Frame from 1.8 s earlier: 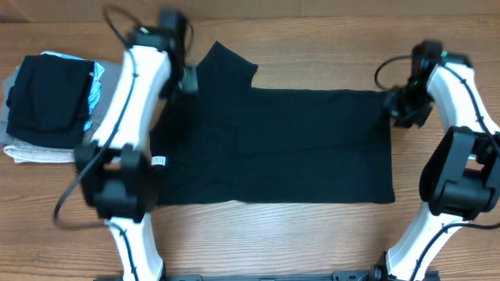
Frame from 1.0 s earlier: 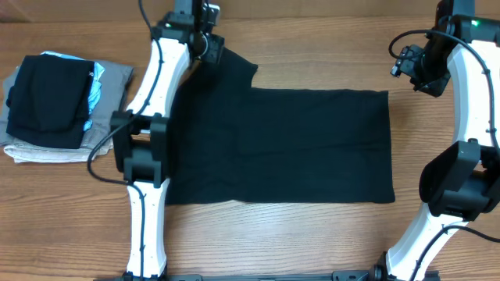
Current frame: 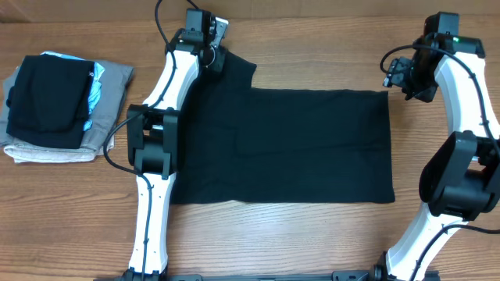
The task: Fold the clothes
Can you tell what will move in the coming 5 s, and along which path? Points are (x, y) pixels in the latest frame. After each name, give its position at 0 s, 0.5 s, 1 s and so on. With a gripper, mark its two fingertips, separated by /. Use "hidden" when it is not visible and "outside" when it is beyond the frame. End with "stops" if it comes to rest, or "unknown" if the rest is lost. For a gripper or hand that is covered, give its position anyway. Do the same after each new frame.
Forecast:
black t-shirt: (265, 140) (265, 140) (265, 140) (265, 140) (266, 142) (269, 148) (273, 155) (271, 162) (266, 168) stops
robot's left gripper: (213, 56)/(219, 58) (207, 59)/(214, 61) (206, 60)/(214, 62) (207, 65)/(211, 66) (204, 75)/(204, 75) (189, 80)/(189, 81) (182, 107)/(182, 107) (177, 142)/(178, 142) (176, 160)/(176, 159) (177, 180)/(177, 180) (163, 178)/(186, 176)
robot's right gripper: (385, 85)/(410, 94) (379, 89)/(401, 91) (369, 100)/(391, 99) (368, 99)/(383, 98) (371, 102)/(371, 102) (369, 103)/(369, 103) (374, 111)/(374, 111) (375, 130)/(375, 130) (387, 151)/(387, 151) (386, 177)/(386, 177) (377, 170)/(393, 177)

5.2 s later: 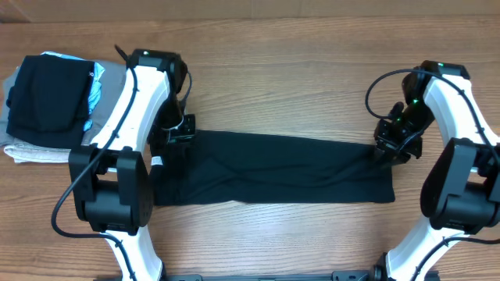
robot's left gripper: (176, 157)/(186, 155) (192, 168)/(196, 167) (199, 162)/(199, 162) (197, 181)/(197, 181) (192, 148)/(192, 148) (186, 170)/(186, 170) (188, 150)/(188, 150) (185, 146)/(185, 146) (191, 161)/(192, 161) (195, 187)/(196, 187) (185, 194)/(185, 194)
robot's right gripper: (370, 163)/(380, 167) (367, 172)/(394, 183) (375, 163)/(376, 164) (365, 179)/(366, 179) (369, 157)/(376, 160) (377, 154)/(387, 157) (377, 151)/(395, 158) (384, 152)/(401, 159) stops

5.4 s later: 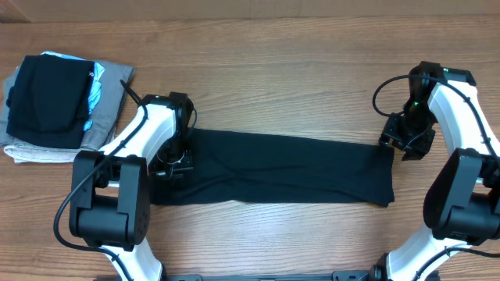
black t-shirt: (265, 169) (265, 169) (262, 163) (258, 155) (258, 154) (258, 154) (258, 153) (285, 152) (291, 150) (274, 148) (268, 146)
robot's left gripper: (172, 183)/(172, 183) (174, 184)/(174, 184) (174, 168)/(174, 168) (169, 142)/(169, 142) (152, 92)/(162, 88) (137, 90)/(163, 82) (128, 92)/(171, 79) stops
robot's right gripper: (382, 151)/(402, 160) (382, 151)/(402, 160) (379, 150)/(402, 160) (378, 148)/(403, 160) (380, 151)/(406, 165) (365, 173)/(388, 185) (370, 175)/(375, 178) (408, 164)/(408, 164) (395, 147)/(396, 147) (338, 130)/(339, 130) (309, 127)/(310, 127)

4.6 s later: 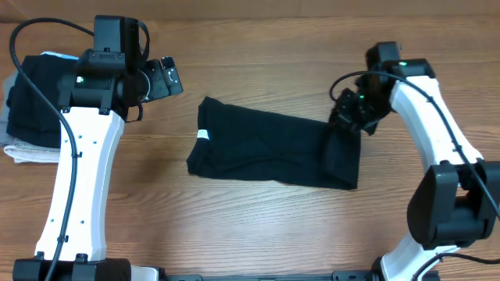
robot's right gripper: (329, 127)/(330, 127) (305, 124)/(306, 124) (275, 123)/(295, 130) (286, 137)/(289, 138) (272, 155)/(279, 156) (277, 160)/(290, 162) (328, 142)/(342, 147) (331, 152)/(344, 156) (333, 154)/(348, 159) (335, 138)/(349, 141) (342, 152)/(343, 152)

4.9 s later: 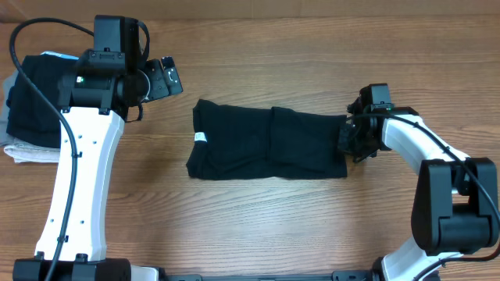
black t-shirt: (266, 143) (312, 140) (329, 140) (318, 140) stops
robot's right gripper: (339, 149)/(340, 149) (400, 126)/(400, 127) (356, 111)/(357, 111) (296, 128)/(309, 128) (319, 134)/(319, 134) (307, 163)/(307, 163) (296, 124)/(296, 124) (288, 124)/(292, 125) (304, 89)/(331, 103) (306, 84)/(333, 98) (306, 84)/(333, 98)

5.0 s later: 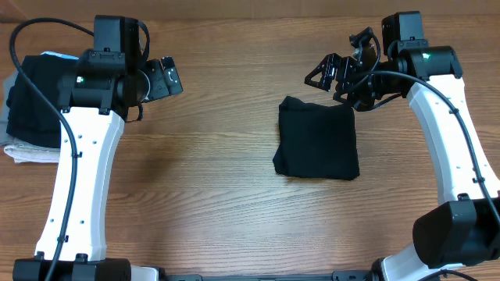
robot's right gripper: (306, 84)/(333, 98) (306, 84)/(333, 98) (306, 84)/(333, 98) (306, 84)/(333, 98) (308, 85)/(337, 99) (353, 94)/(402, 81) (433, 259)/(493, 235) (387, 198)/(437, 183) (357, 157)/(400, 147) (345, 165)/(388, 153) (346, 166)/(388, 156)

